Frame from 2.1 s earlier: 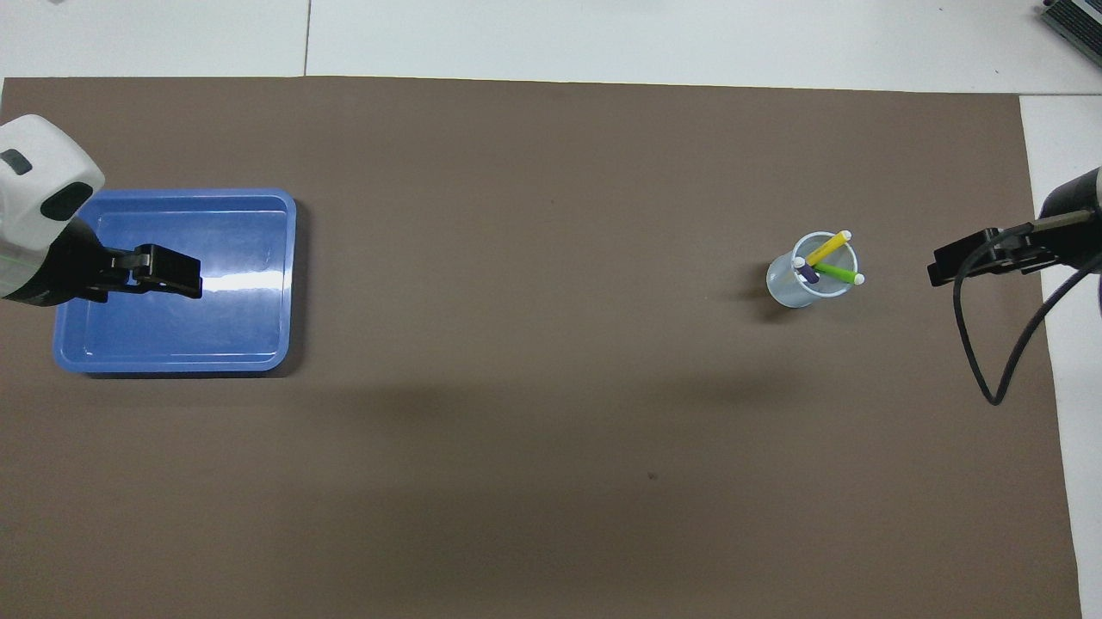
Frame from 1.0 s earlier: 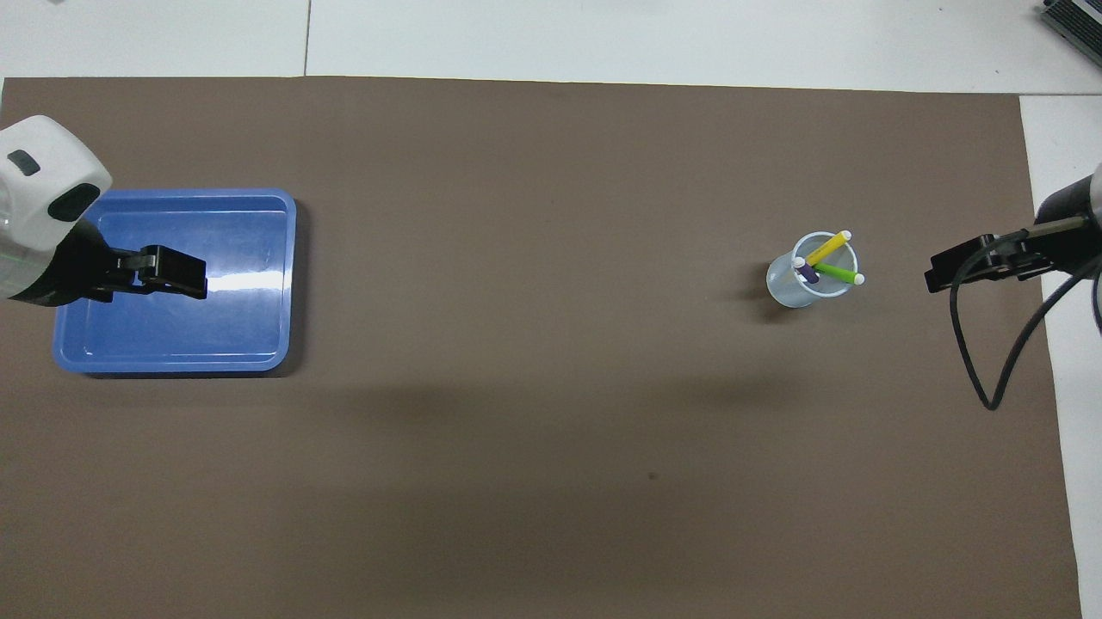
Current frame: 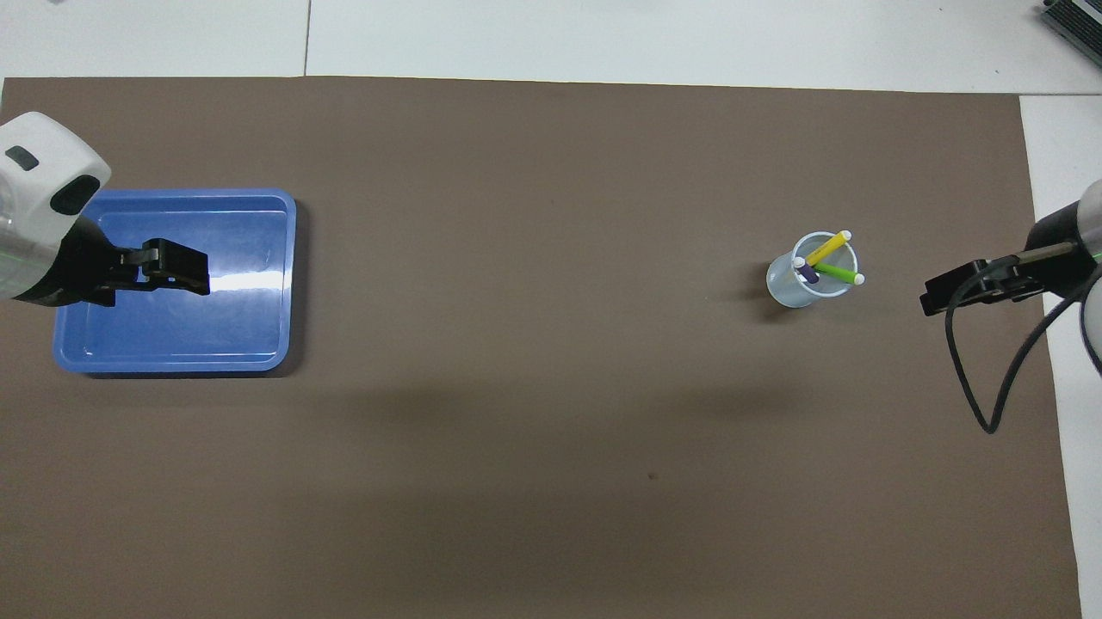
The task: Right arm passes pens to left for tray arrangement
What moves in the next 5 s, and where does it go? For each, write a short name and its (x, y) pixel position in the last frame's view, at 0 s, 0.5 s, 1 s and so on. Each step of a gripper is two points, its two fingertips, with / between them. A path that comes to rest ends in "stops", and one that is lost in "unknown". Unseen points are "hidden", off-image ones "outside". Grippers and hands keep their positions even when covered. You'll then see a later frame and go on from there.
robot's left gripper: (201, 283)/(112, 295) (261, 277)/(181, 315) (307, 261)/(242, 322) (324, 235)/(284, 315) (362, 217)/(341, 302) (429, 219)/(426, 306) (475, 234)/(478, 320) (507, 250)/(512, 333) (505, 246)/(512, 328) (523, 250)/(531, 329) (537, 261)/(550, 340)
robot's right gripper: (1011, 292)/(929, 305) (1009, 291)/(926, 304) (972, 264)/(889, 284) (907, 246)/(834, 259) (861, 239)/(793, 250) (831, 245)/(767, 256) (819, 258)/(774, 267) (812, 262)/(777, 269) (807, 264)/(788, 267) (825, 266)/(811, 268) (860, 269)/(846, 272)

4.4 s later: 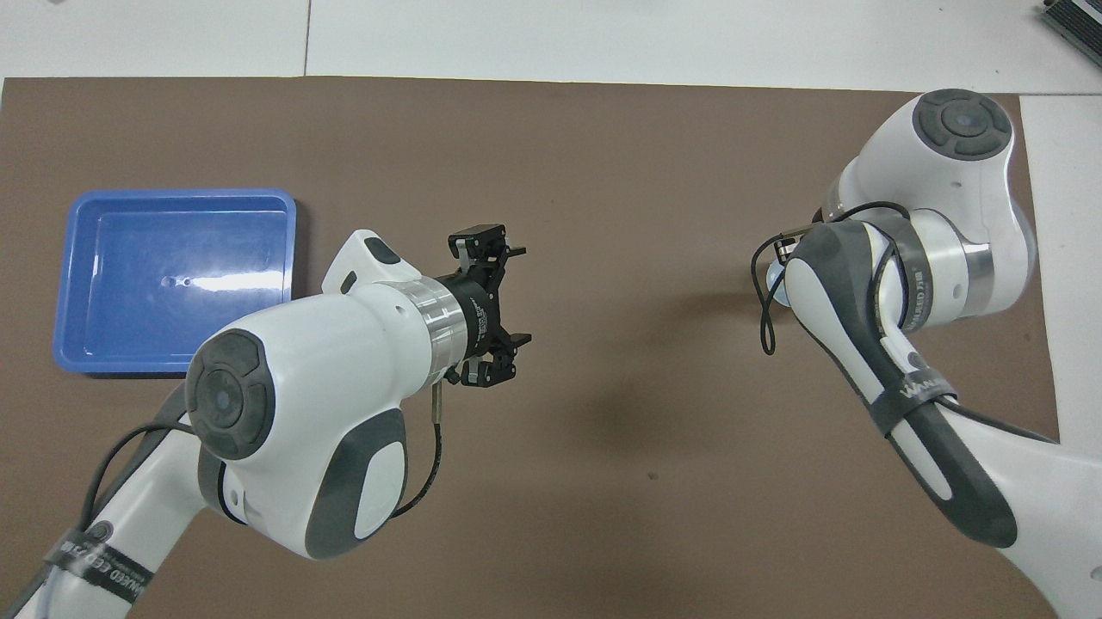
purple pen: hidden hidden hidden (835, 275) (746, 275) (698, 276) (679, 278) (663, 280) stops
robot's left gripper: (518, 250)/(524, 330) (530, 256)/(542, 335) (539, 265)/(558, 343) (546, 261)/(568, 339) (595, 269)/(622, 348) (633, 256)/(667, 334) (653, 233)/(688, 311) (656, 231)/(688, 306) (652, 238)/(678, 309) (653, 253)/(673, 319) (655, 252)/(672, 312)
robot's right gripper: (815, 263)/(800, 266) (852, 268)/(839, 270) (891, 268)/(876, 270) (878, 267)/(864, 267) (781, 264)/(768, 257) (731, 271)/(718, 263) (705, 273)/(691, 265) (695, 276)/(682, 268) stops

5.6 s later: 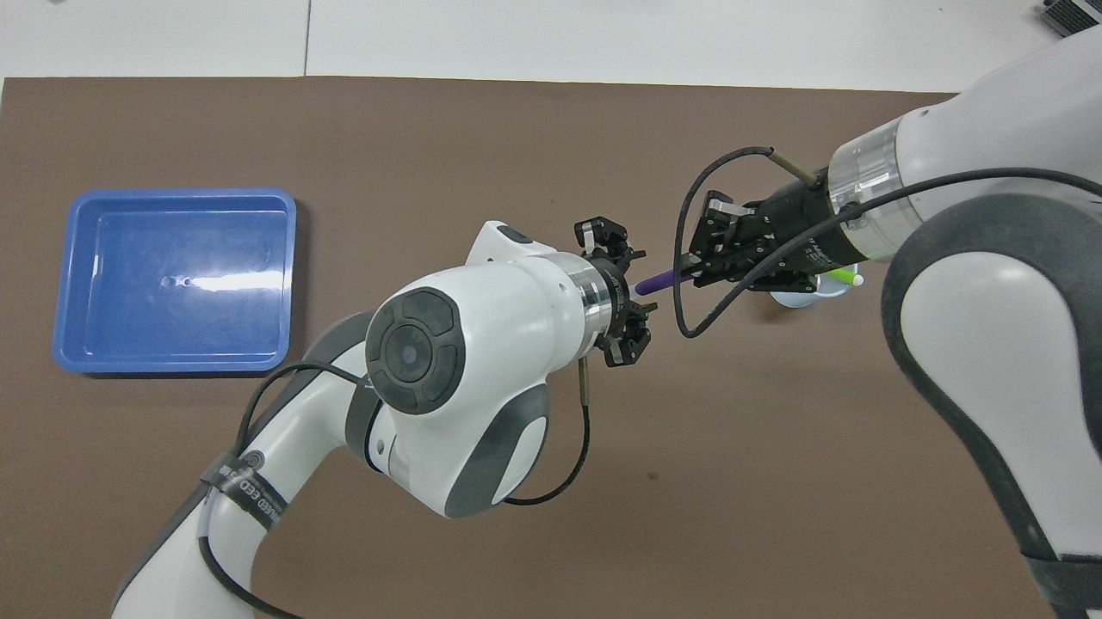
purple pen: (663, 280) (663, 280) (663, 280) (662, 282) (660, 285) (657, 285) (615, 276) (558, 278) (385, 259) (261, 252) (153, 247)
robot's left gripper: (639, 254)/(651, 303) (646, 256)/(656, 300) (651, 256)/(663, 312) (661, 269)/(670, 316) (658, 275)/(663, 298) (656, 274)/(659, 291) (626, 263)/(627, 279) (559, 266)/(554, 281) (394, 246)/(384, 257) (273, 247)/(260, 253) (164, 242)/(150, 244)
robot's right gripper: (695, 276)/(682, 268) (695, 276)/(682, 268) (695, 276)/(682, 268) (695, 277)/(682, 269) (696, 280)/(683, 272) (694, 284)/(681, 276) (728, 288)/(676, 254) (845, 258)/(787, 245) (903, 262)/(850, 270) (884, 274)/(838, 282) (874, 266)/(836, 276)

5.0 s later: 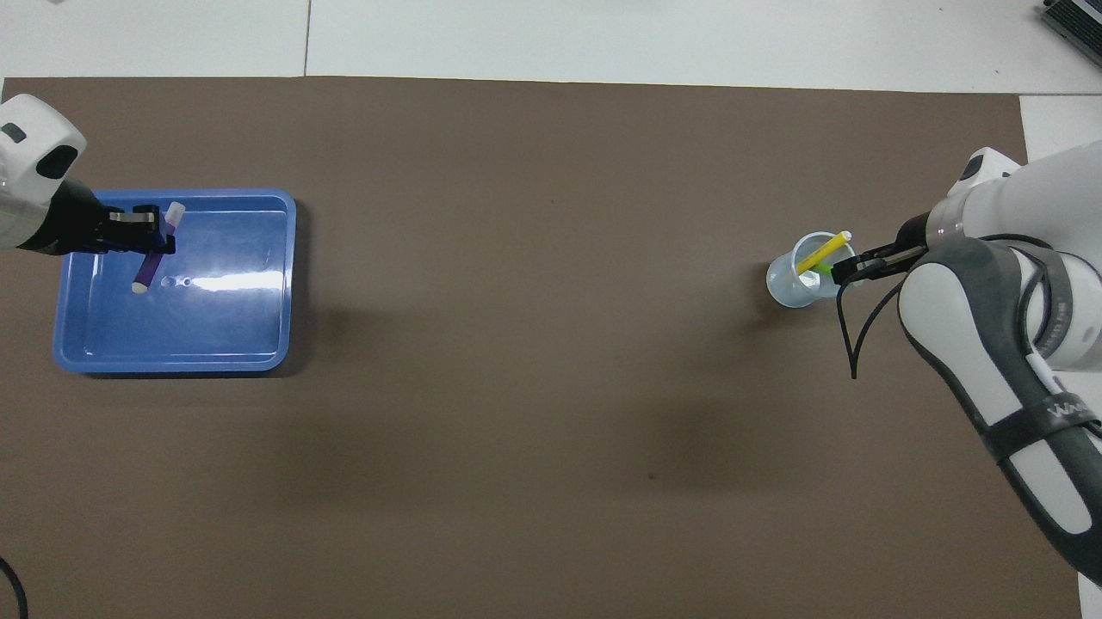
purple pen: (157, 248) (101, 243) (113, 257) (125, 270) (136, 282) (136, 282) (136, 282) hidden hidden hidden (136, 282)
green pen: (828, 270) (828, 270) (827, 269) (826, 269) (825, 268) (840, 272) (885, 296) (856, 303) (766, 299) (670, 294) (639, 310)
robot's left gripper: (168, 243)/(154, 245) (104, 238)/(90, 239) (121, 263)/(108, 263) (128, 271)/(115, 271) (146, 278)/(109, 279) (146, 251)/(83, 259) (175, 221)/(118, 251) (256, 219)/(209, 269) (360, 234)/(327, 301) (486, 237)/(473, 316) (581, 240)/(588, 322)
robot's right gripper: (874, 266)/(835, 276) (870, 269)/(839, 276) (865, 273)/(839, 279) (862, 274)/(841, 279) (857, 275)/(846, 278) (882, 277)/(871, 280) (938, 299)/(925, 302) (910, 308)/(897, 309) (821, 308)/(808, 303) (704, 304)/(692, 297) (666, 320)/(653, 312)

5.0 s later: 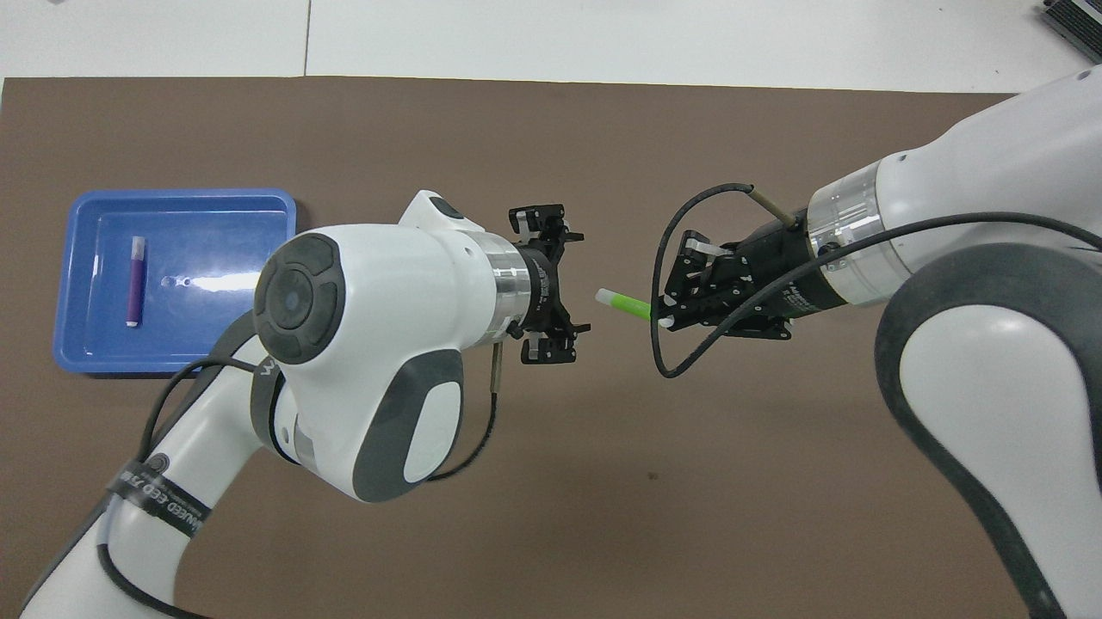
green pen: (641, 309) (620, 316) (622, 318) (622, 318) (620, 320) (615, 325) (603, 324) (529, 311) (375, 297) (218, 287) (166, 270)
robot's left gripper: (577, 239)/(584, 321) (614, 266)/(620, 336) (616, 283)/(620, 325) (615, 290)/(618, 328) (628, 305)/(629, 344) (625, 315)/(625, 331) (614, 312)/(613, 328) (535, 300)/(529, 314) (389, 290)/(378, 301) (233, 284)/(221, 290) (171, 270)/(158, 272)
robot's right gripper: (668, 320)/(656, 311) (655, 330)/(643, 321) (656, 331)/(644, 322) (656, 330)/(644, 322) (656, 331)/(644, 322) (657, 329)/(644, 320) (703, 330)/(652, 294) (852, 287)/(798, 279) (889, 256)/(839, 265) (892, 238)/(844, 249) (871, 235)/(832, 245)

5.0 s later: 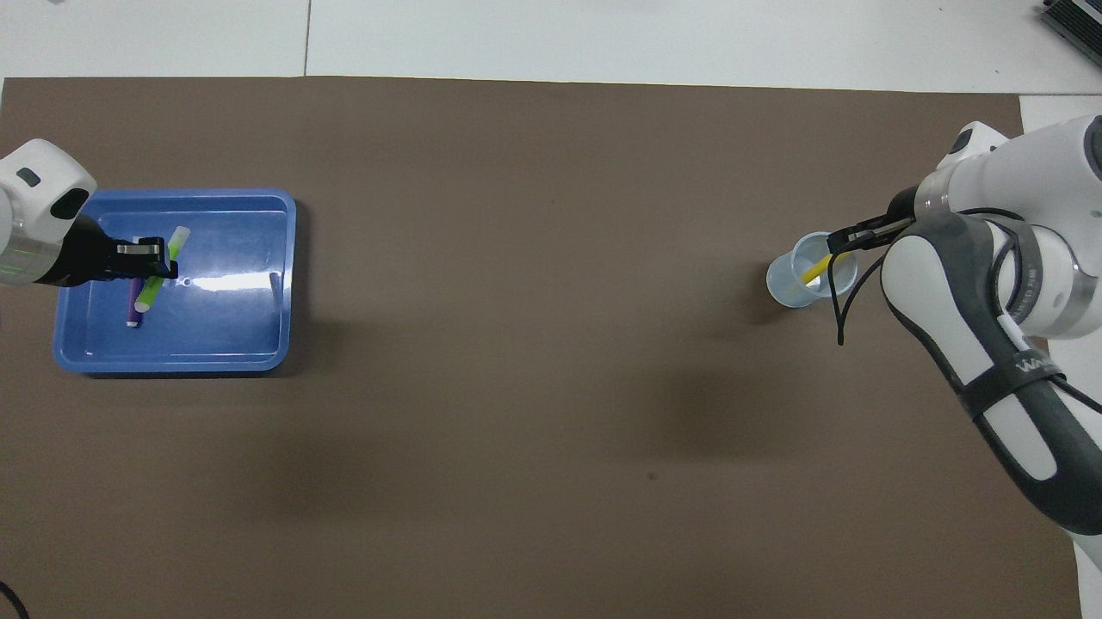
green pen: (162, 268) (152, 255) (168, 263) (176, 267) (188, 272) (188, 272) (188, 272) (188, 272) hidden hidden (188, 272)
yellow pen: (823, 265) (823, 265) (823, 266) (828, 270) (840, 269) (869, 274) (849, 281) (745, 291) (627, 304) (550, 316) (553, 316)
robot's left gripper: (171, 269)/(158, 271) (160, 253)/(148, 254) (177, 259)/(166, 260) (180, 263)/(169, 264) (190, 267)/(161, 270) (200, 251)/(170, 258) (218, 233)/(163, 264) (289, 231)/(239, 281) (411, 244)/(383, 313) (475, 259)/(475, 337) (523, 289)/(529, 368)
robot's right gripper: (869, 236)/(831, 245) (862, 242)/(835, 248) (858, 244)/(839, 249) (857, 245)/(845, 248) (875, 244)/(862, 248) (918, 248)/(904, 251) (910, 255)/(895, 254) (808, 272)/(794, 266) (678, 292)/(665, 283) (597, 312)/(584, 302) (600, 311)/(587, 302)

